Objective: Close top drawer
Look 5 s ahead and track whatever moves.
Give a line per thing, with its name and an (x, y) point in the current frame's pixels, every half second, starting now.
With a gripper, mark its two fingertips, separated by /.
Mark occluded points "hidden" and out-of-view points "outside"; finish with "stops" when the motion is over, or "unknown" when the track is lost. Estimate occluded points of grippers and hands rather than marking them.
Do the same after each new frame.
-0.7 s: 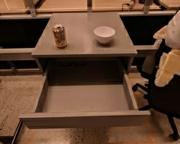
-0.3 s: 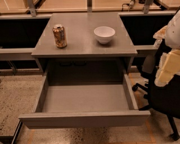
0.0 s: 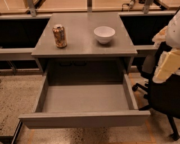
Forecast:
gray top drawer: (85, 94) (85, 94) (85, 94) (85, 94) (85, 94) (85, 94) (85, 94) (85, 92) (85, 88) (85, 85) (85, 85)
robot gripper with yellow fingers: (153, 40)/(155, 81) (146, 64)/(148, 81) (142, 81)/(143, 88) (138, 95)/(139, 98) (132, 103)/(134, 107) (131, 112)/(133, 115) (130, 121)/(132, 124) (129, 124)/(130, 128) (127, 117)/(129, 120) (125, 109)/(126, 112) (120, 89)/(121, 92)

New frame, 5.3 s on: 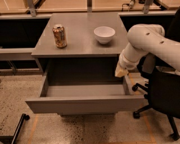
gray top drawer: (85, 85) (85, 85) (85, 85) (85, 85) (85, 85) (85, 82) (85, 75) (85, 73) (85, 73) (85, 73) (85, 71)
robot gripper with yellow fingers: (116, 74)/(117, 76) (117, 71)/(118, 73) (119, 75)/(121, 78) (124, 87)/(126, 90) (130, 100)/(131, 102) (130, 110)/(132, 113) (127, 110)/(128, 113) (126, 108)/(127, 110) (122, 98)/(123, 101) (118, 83)/(119, 86) (117, 80)/(119, 82)

